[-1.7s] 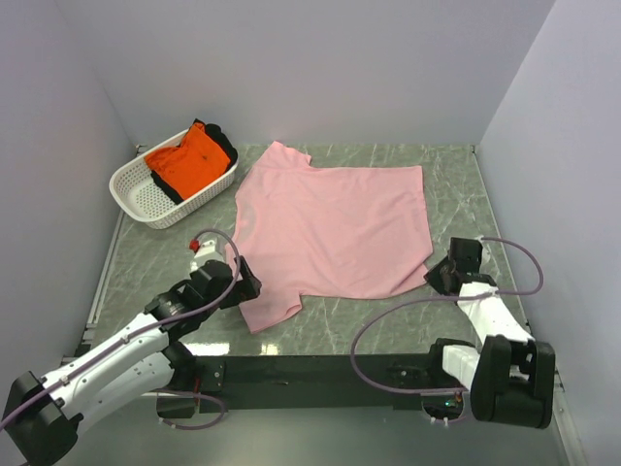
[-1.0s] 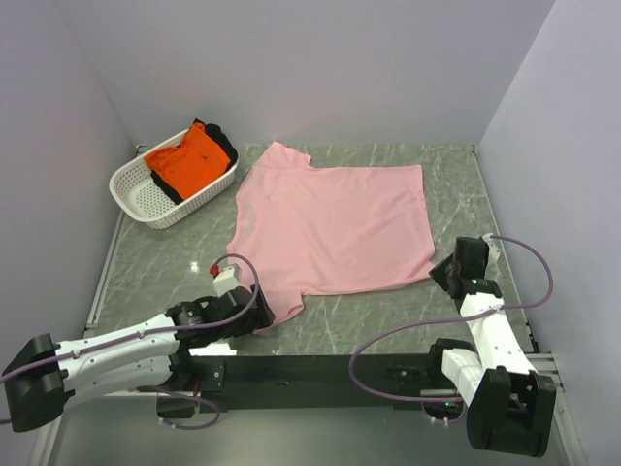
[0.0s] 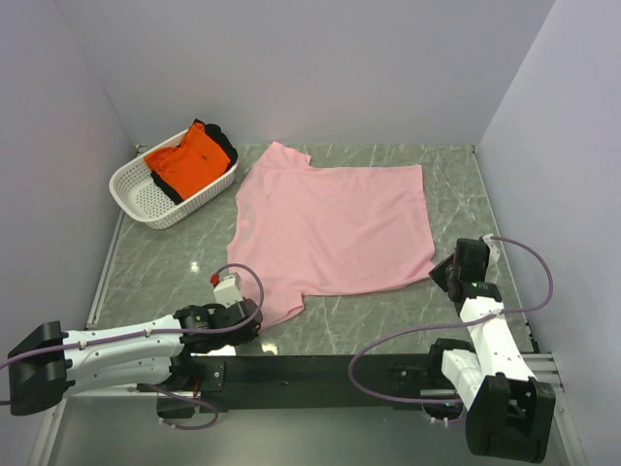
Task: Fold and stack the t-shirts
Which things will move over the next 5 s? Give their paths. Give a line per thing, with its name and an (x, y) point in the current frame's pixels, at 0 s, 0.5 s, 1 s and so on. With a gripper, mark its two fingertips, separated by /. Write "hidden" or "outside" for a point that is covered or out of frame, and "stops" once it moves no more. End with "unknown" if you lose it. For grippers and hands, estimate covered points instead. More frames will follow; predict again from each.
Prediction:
pink t-shirt: (324, 232) (325, 233) (327, 230) (327, 223) (328, 217) (329, 212) stops
robot's left gripper: (256, 329)/(256, 329) (261, 323)/(261, 323) (263, 306)/(263, 306) (263, 258)/(263, 258) (265, 226)/(265, 226) (270, 209)/(270, 209) (274, 200)/(274, 200) (269, 199)/(269, 199) (264, 198)/(264, 198) (255, 192)/(271, 191) (256, 192)/(281, 191)
robot's right gripper: (435, 272)/(435, 272) (436, 272)/(436, 272) (434, 273)/(434, 273) (428, 246)/(428, 246) (425, 225)/(425, 225) (427, 218)/(427, 218) (427, 219)/(427, 219) (428, 220)/(428, 220) (429, 218)/(429, 218) (424, 214)/(431, 219) (416, 216)/(433, 227)

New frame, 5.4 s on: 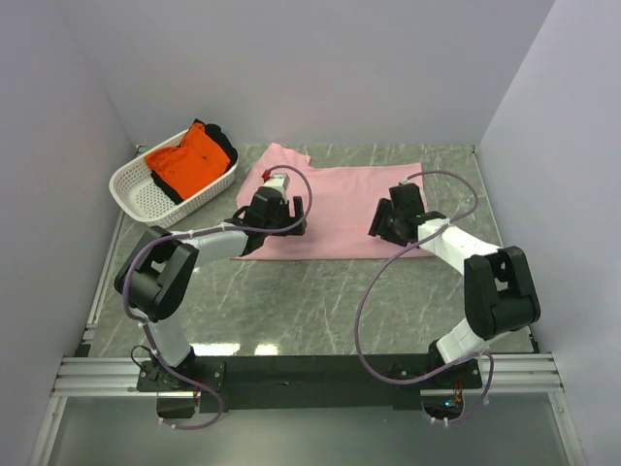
pink t-shirt: (329, 209) (329, 209) (329, 224) (326, 239) (310, 257) stops
robot's left gripper: (280, 222)/(305, 222) (278, 236)/(302, 234) (283, 254)/(306, 253) (281, 270)/(304, 267) (262, 292)/(287, 287) (261, 263)/(290, 258) (257, 226)/(287, 220) (255, 193)/(283, 188) (252, 200)/(280, 197) (230, 193)/(256, 187) (238, 191)/(255, 188)
robot's right gripper: (370, 232)/(389, 238) (366, 247)/(385, 251) (368, 261)/(387, 266) (368, 277)/(387, 282) (370, 285)/(389, 291) (371, 287)/(390, 293) (374, 277)/(394, 283) (375, 279)/(394, 288) (380, 289)/(399, 299) stops

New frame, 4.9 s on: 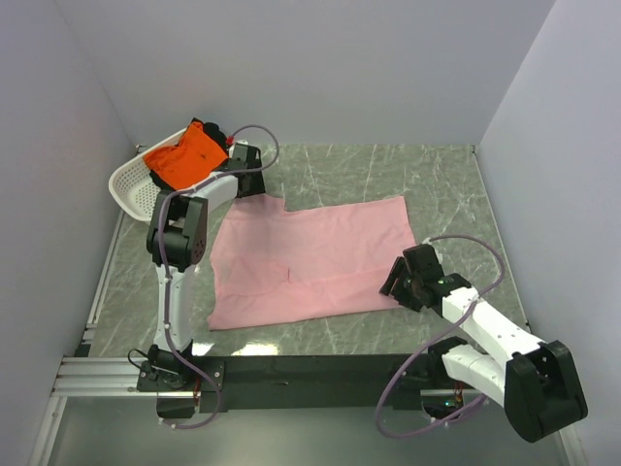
pink t-shirt: (312, 260) (312, 260) (312, 260) (312, 259) (312, 259) (312, 259) (312, 259) (312, 260) (314, 263) (316, 271) (318, 277)
robot's left gripper: (236, 194)/(257, 189) (243, 190)/(247, 189) (245, 193)/(245, 193) (248, 180)/(248, 180) (250, 181)/(250, 181) (250, 183)/(250, 183) (250, 183)/(250, 183) (247, 187)/(247, 187) (241, 200)/(241, 200) (246, 229)/(246, 229) (235, 251)/(235, 251)
robot's right gripper: (380, 291)/(399, 301) (380, 291)/(399, 301) (385, 255)/(406, 264) (387, 187)/(410, 196) (392, 188)/(410, 196) (394, 188)/(408, 194) (396, 192)/(407, 197) (400, 198)/(400, 198) (405, 205)/(405, 205) (412, 227)/(412, 227) (419, 238)/(419, 238)

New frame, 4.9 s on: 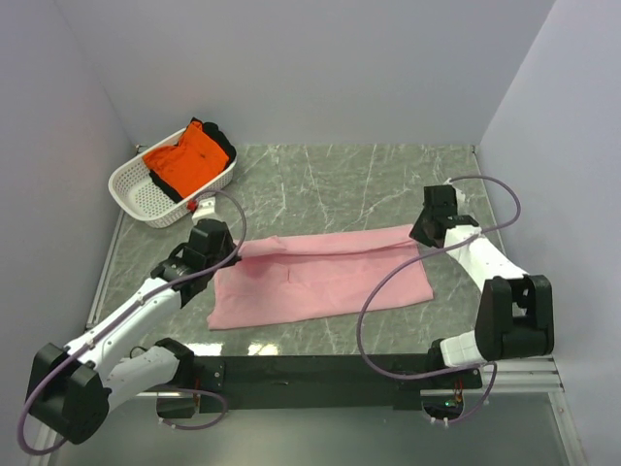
robot's left gripper: (236, 247)/(236, 247) (237, 262)/(237, 262) (232, 273)/(251, 268) (236, 273)/(263, 266) (226, 267)/(254, 258) (222, 269)/(248, 258) stops
robot's right gripper: (418, 237)/(418, 237) (422, 247)/(422, 247) (421, 256)/(430, 260) (410, 247)/(427, 254) (324, 254)/(339, 253) (269, 263)/(282, 257) (272, 274)/(284, 268) (282, 274)/(282, 274) (273, 270)/(286, 264) (267, 272)/(281, 265) (284, 277)/(284, 277)

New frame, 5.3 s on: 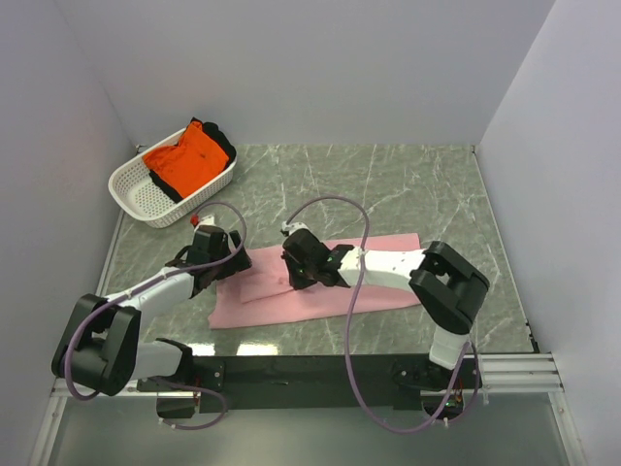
pink t-shirt: (319, 281) (319, 281) (319, 281) (319, 281) (318, 282) (316, 282) (315, 281) (315, 281) (317, 280) (330, 279) (344, 279)
robot's left gripper: (224, 270)/(250, 260) (224, 269)/(250, 259) (224, 269)/(249, 259) (223, 269)/(248, 259) (223, 268)/(247, 258) (222, 265)/(244, 256) (218, 266)/(239, 255) (218, 266)/(239, 255) (218, 265)/(240, 254) (226, 252)/(246, 243) (242, 240)/(262, 233)
robot's right gripper: (290, 283)/(293, 282) (285, 294)/(296, 289) (266, 276)/(278, 269) (268, 286)/(280, 280) (284, 312)/(295, 304) (334, 254)/(348, 253) (396, 238)/(409, 242) (413, 242)/(425, 248) (409, 244)/(418, 248) (428, 249)/(428, 249) (448, 257)/(448, 257)

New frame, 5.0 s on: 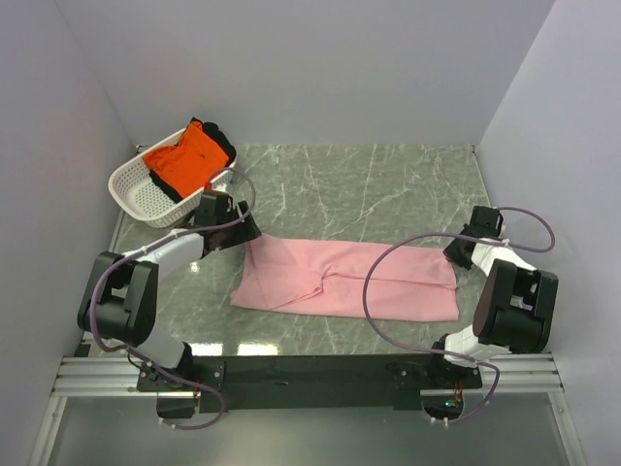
pink t-shirt: (344, 279) (344, 279) (344, 279) (341, 273) (335, 261) (334, 255) (334, 255) (337, 255) (344, 252) (344, 247) (343, 244)
robot's left gripper: (240, 240)/(261, 233) (250, 240)/(257, 238) (251, 242)/(251, 242) (256, 228)/(256, 228) (266, 198)/(267, 198) (259, 187)/(282, 182) (247, 237)/(273, 232) (248, 254)/(275, 248) (253, 237)/(279, 230) (260, 211)/(285, 204) (273, 188)/(297, 182)
robot's right gripper: (449, 257)/(449, 257) (448, 256)/(448, 256) (449, 256)/(449, 256) (447, 260)/(447, 260) (443, 258)/(443, 258) (431, 233)/(450, 244) (396, 215)/(415, 220) (377, 222)/(394, 224) (375, 230)/(392, 232) (374, 236)/(389, 238) (367, 255)/(382, 257)

